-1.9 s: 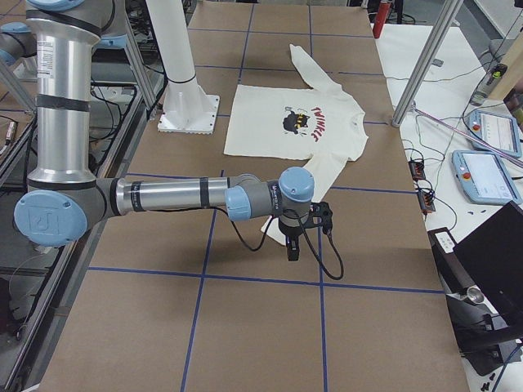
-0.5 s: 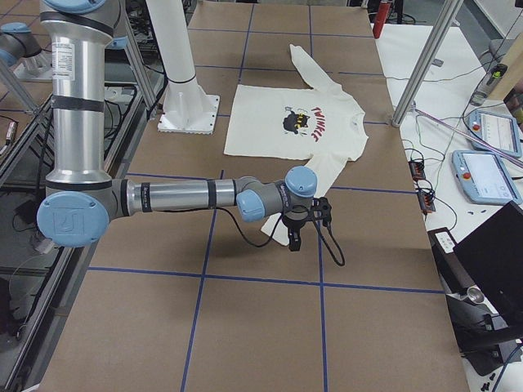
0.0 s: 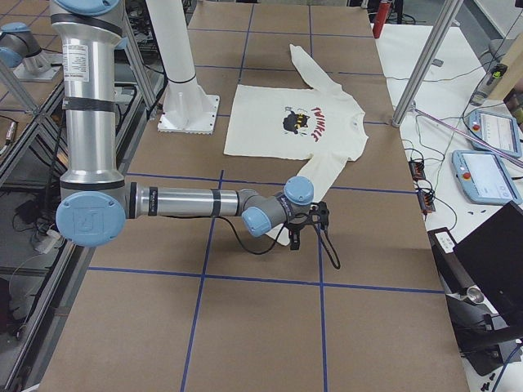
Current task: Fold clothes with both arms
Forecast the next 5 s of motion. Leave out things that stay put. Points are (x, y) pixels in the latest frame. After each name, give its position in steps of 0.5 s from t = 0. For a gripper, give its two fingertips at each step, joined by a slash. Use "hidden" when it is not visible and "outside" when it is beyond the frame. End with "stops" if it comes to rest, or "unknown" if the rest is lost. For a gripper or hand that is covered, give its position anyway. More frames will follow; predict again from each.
cream long-sleeved shirt with cat print: (301, 129) (301, 129) (301, 129) (301, 129) (301, 128) (302, 128) (302, 124) (300, 120) stops
robot's left gripper: outside outside outside outside outside outside outside outside outside outside/(302, 2) (306, 15)/(304, 20)
robot's right gripper: (291, 224)/(293, 246) (289, 229)/(289, 249) (287, 231)/(287, 247) (285, 237)/(284, 251) (285, 242)/(285, 243) (294, 209)/(294, 209) (316, 131)/(316, 131) (324, 84)/(324, 84) (317, 73)/(317, 73) (309, 67)/(308, 72) (311, 58)/(307, 73)

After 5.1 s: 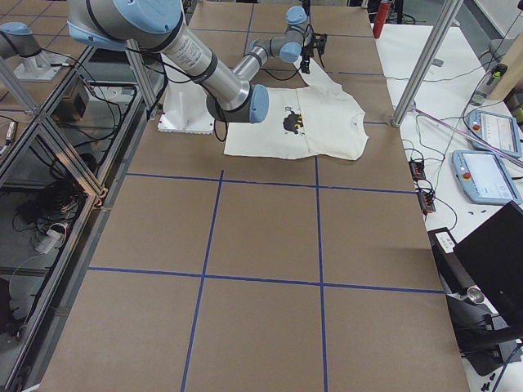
robot's left gripper: (307, 17)/(305, 22) (306, 32)/(306, 38) (303, 38)/(303, 42) (300, 43)/(300, 47) (299, 45)/(298, 48) (298, 45)/(298, 48) (297, 46)/(297, 49) (298, 48)/(298, 48) (300, 45)/(300, 45) (308, 49)/(308, 49) (309, 82)/(309, 82)
robot's right gripper: (313, 59)/(309, 74) (324, 80)/(319, 97) (324, 90)/(319, 108) (322, 92)/(317, 110) (322, 93)/(317, 111) (323, 93)/(317, 112) (323, 94)/(317, 112) (323, 95)/(317, 113) (325, 99)/(319, 118) (323, 110)/(318, 129) (316, 114)/(311, 134)

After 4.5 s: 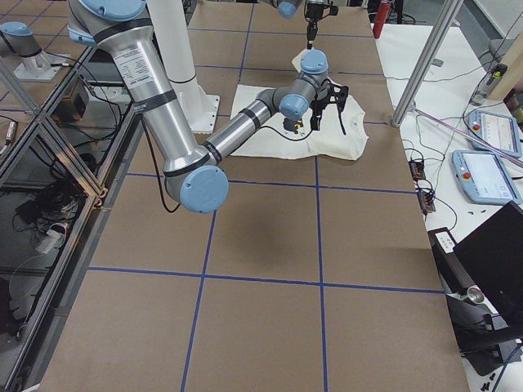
robot's left gripper: (308, 50)/(308, 50) (309, 84)/(309, 84) (308, 123)/(308, 123) (310, 124)/(312, 125) (301, 101)/(303, 102) (294, 78)/(295, 79) stops
robot's right gripper: (322, 110)/(317, 129) (316, 114)/(310, 134) (316, 116)/(310, 136) (312, 119)/(307, 139) (294, 118)/(287, 136) (256, 122)/(246, 136) (237, 137)/(225, 148) (235, 145)/(224, 155) (231, 147)/(221, 156) (230, 150)/(223, 156) (227, 151)/(227, 151)

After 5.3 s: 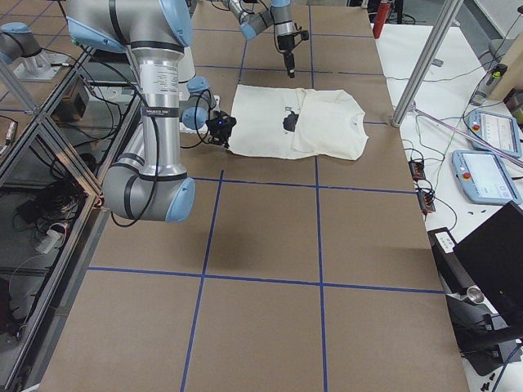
cream long-sleeved shirt with cat print: (296, 122) (296, 122) (296, 122) (296, 122) (296, 122) (295, 122) (294, 121) (293, 120) (297, 120) (302, 121) (309, 121)
robot's left gripper: (289, 76)/(291, 78) (261, 76)/(264, 80) (241, 83)/(245, 88) (236, 84)/(239, 89) (236, 85)/(239, 89) (237, 85)/(239, 89) (239, 86)/(239, 86) (235, 75)/(235, 75) (231, 67)/(231, 67) (264, 68)/(264, 68) (302, 67)/(302, 67)
robot's right gripper: (228, 148)/(228, 148) (228, 145)/(228, 146) (228, 145)/(228, 145) (228, 144)/(228, 145) (229, 145)/(228, 145) (229, 144)/(229, 145) (229, 144)/(229, 144) (227, 142)/(227, 142) (228, 133)/(228, 133) (265, 131)/(264, 131) (315, 135)/(315, 135)

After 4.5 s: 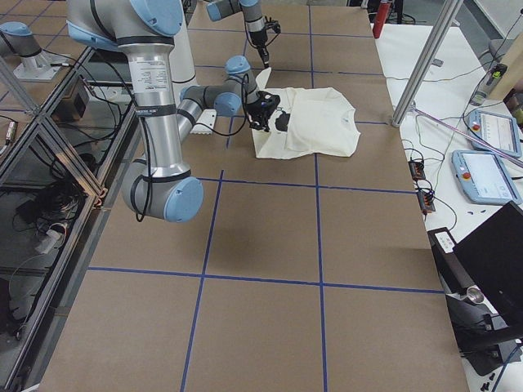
cream long-sleeved shirt with cat print: (302, 121) (309, 121) (315, 121) (320, 121) (320, 123) (320, 123) (320, 123) (320, 123) (320, 123) (317, 125) (312, 126)
robot's left gripper: (266, 68)/(266, 68) (304, 67)/(304, 67) (322, 73)/(322, 73) (329, 77)/(329, 77) (331, 77)/(332, 77) (331, 74)/(333, 76) stops
robot's right gripper: (267, 131)/(267, 131) (317, 135)/(317, 136) (341, 140)/(341, 140) (347, 149)/(347, 149) (349, 149)/(348, 151) (344, 138)/(341, 144) (317, 142)/(312, 151) (304, 146)/(295, 157) (297, 152)/(288, 162) (292, 154)/(290, 156) (279, 145)/(279, 145)

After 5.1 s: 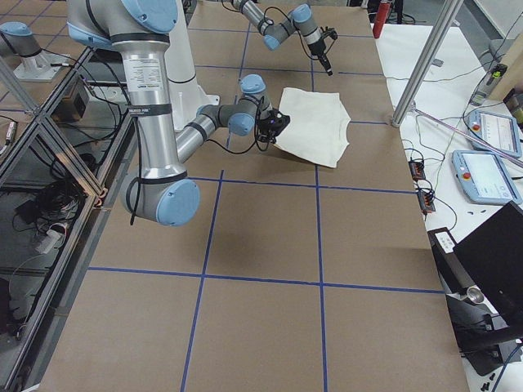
cream long-sleeved shirt with cat print: (311, 127) (292, 133) (272, 139) (257, 143) (257, 143) (257, 143) (257, 143) (259, 141) (264, 137) (273, 131) (294, 123)
robot's left gripper: (329, 72)/(330, 75) (322, 73)/(324, 75) (304, 71)/(307, 72) (268, 85)/(273, 86) (260, 94)/(265, 97) (267, 98)/(271, 101) (269, 101)/(273, 104) (272, 103)/(276, 106) (284, 99)/(284, 99) (301, 90)/(301, 90) (341, 87)/(342, 87)
robot's right gripper: (273, 142)/(273, 142) (203, 125)/(203, 126) (195, 130)/(188, 140) (256, 122)/(245, 138) (300, 135)/(291, 151) (305, 138)/(296, 154) (305, 138)/(296, 155) (305, 140)/(296, 156) (305, 139)/(297, 155) (305, 136)/(296, 152) (298, 121)/(290, 137)

